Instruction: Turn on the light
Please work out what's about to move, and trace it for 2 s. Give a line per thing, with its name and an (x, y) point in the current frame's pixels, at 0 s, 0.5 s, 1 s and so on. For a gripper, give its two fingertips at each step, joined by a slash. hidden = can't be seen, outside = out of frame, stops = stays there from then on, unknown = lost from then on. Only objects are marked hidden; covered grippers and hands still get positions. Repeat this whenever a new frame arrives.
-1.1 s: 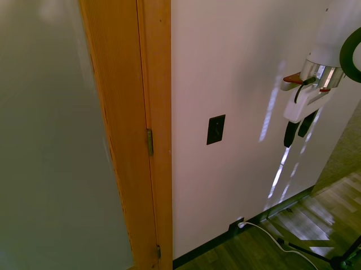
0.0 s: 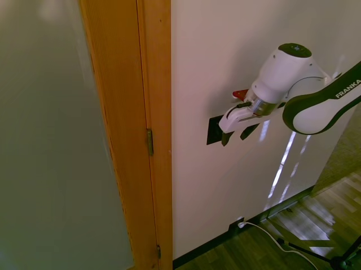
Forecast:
robot gripper: (224, 146)/(242, 140) (217, 143)/(231, 137) (212, 139)/(223, 135) (214, 136)/(221, 133) (215, 132)/(219, 130)

